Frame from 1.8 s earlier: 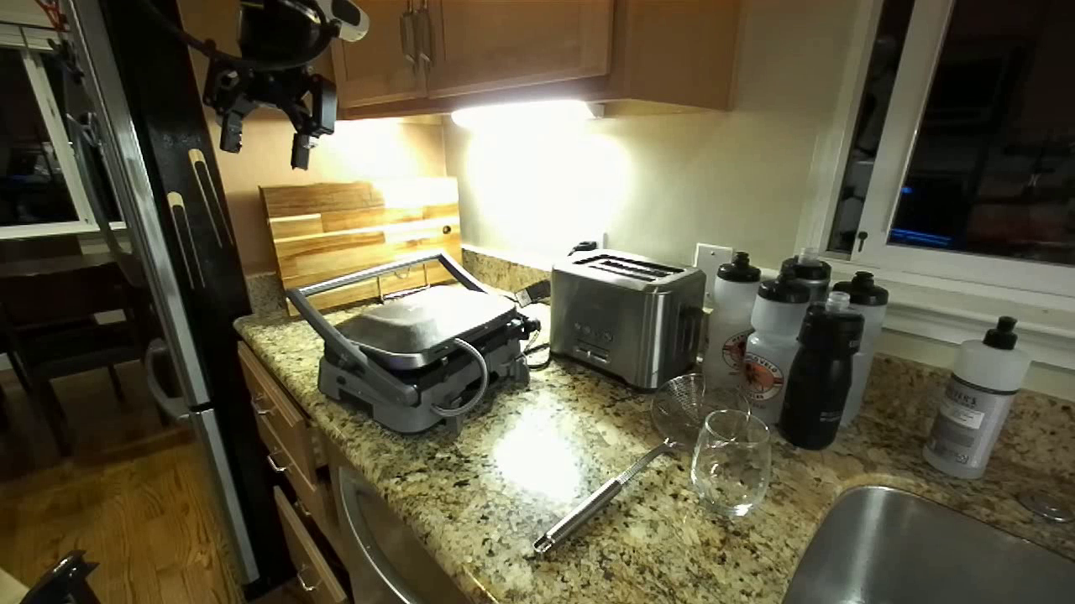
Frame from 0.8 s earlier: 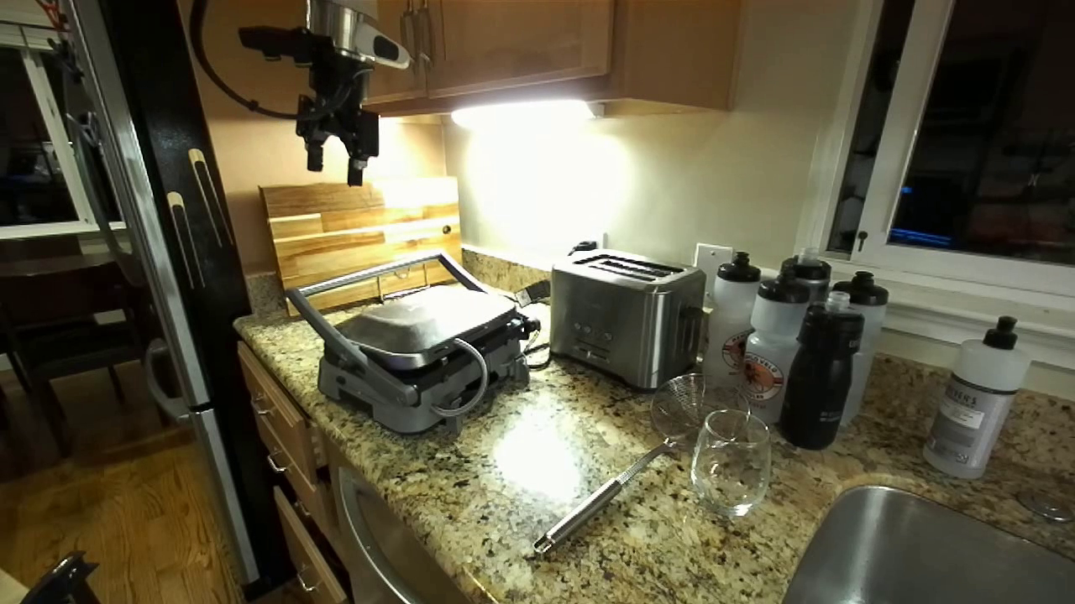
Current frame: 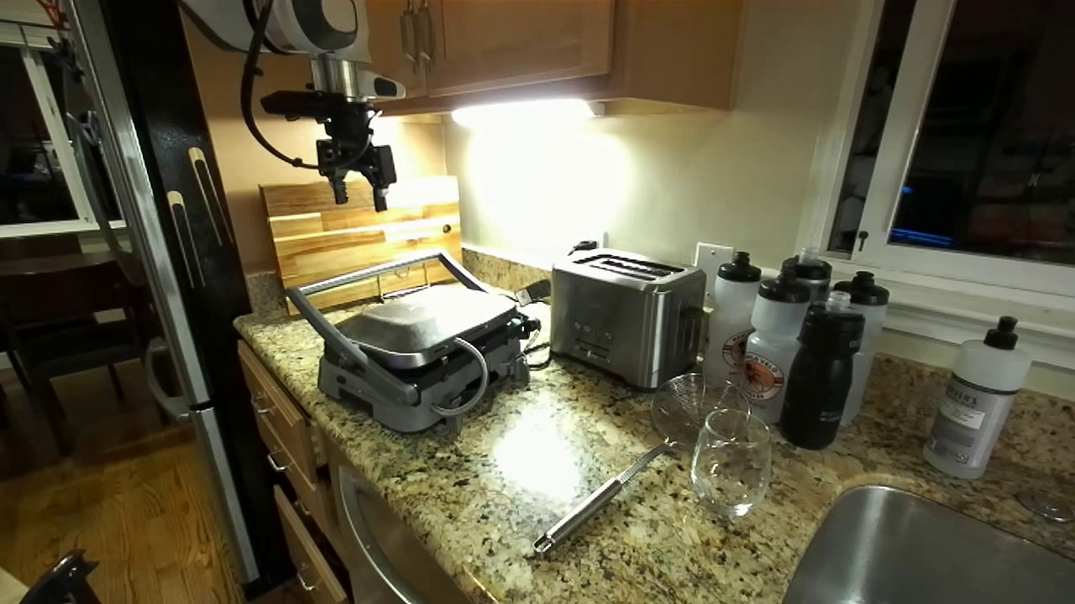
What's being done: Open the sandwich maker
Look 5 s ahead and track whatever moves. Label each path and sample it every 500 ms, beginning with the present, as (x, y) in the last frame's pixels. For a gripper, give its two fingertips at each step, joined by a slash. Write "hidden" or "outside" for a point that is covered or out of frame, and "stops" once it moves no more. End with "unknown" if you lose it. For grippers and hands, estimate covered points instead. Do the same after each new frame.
silver sandwich maker: (418, 347) (418, 347) (418, 347) (418, 347) (418, 347) (418, 347) (418, 346) (422, 339) (426, 331) (432, 327) (435, 325)
gripper: (381, 211)/(344, 205) (381, 232)/(346, 225) (386, 244)/(352, 237) (396, 273)/(364, 265) (391, 281)/(373, 276) (391, 282)/(383, 279) (392, 280)/(384, 278) (399, 261)/(391, 258) (425, 223)/(417, 222) (449, 209)/(440, 208) (462, 207)/(453, 206)

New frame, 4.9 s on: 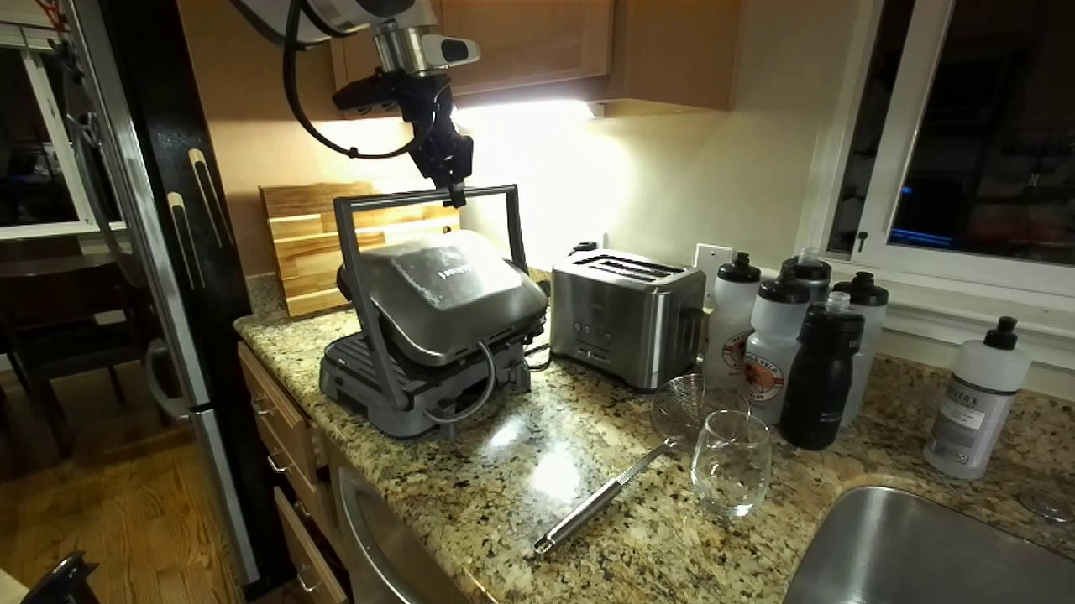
silver sandwich maker: (435, 325) (435, 325) (435, 325) (435, 325) (442, 325) (450, 325) (457, 326) stops
gripper: (461, 207)/(452, 206) (462, 207)/(453, 206) (460, 207)/(451, 206) (464, 206)/(456, 206) (498, 208)/(488, 208) (532, 225)/(522, 225) (550, 241)/(539, 241) (562, 256)/(551, 256) (572, 273)/(560, 273) (570, 273)/(558, 273) (566, 268)/(546, 266)

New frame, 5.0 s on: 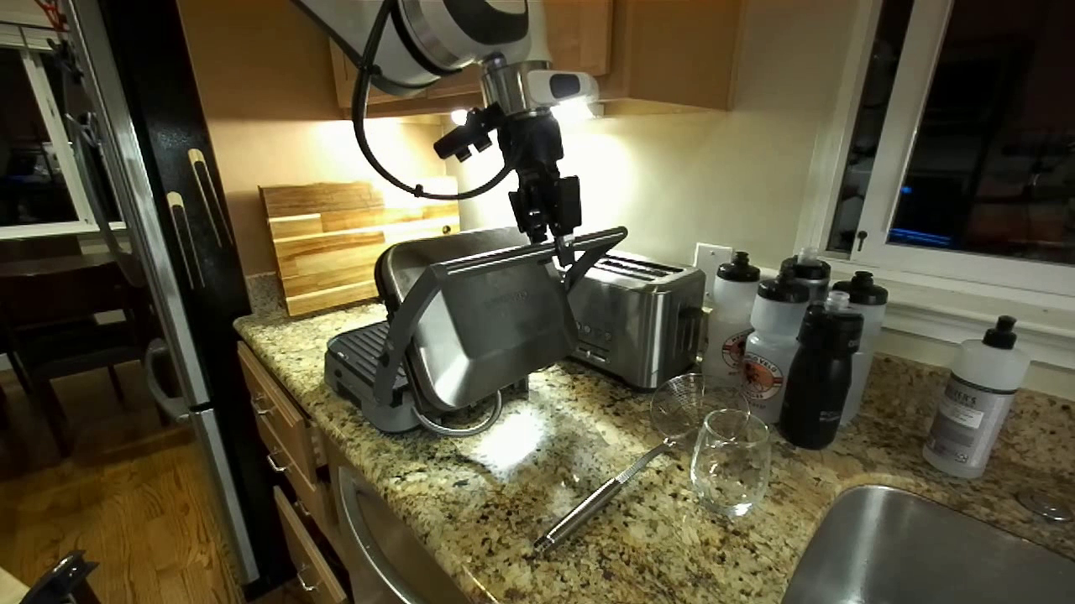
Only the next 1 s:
gripper: (566, 268)/(546, 266) (565, 232)/(535, 235) (542, 179)/(509, 185)

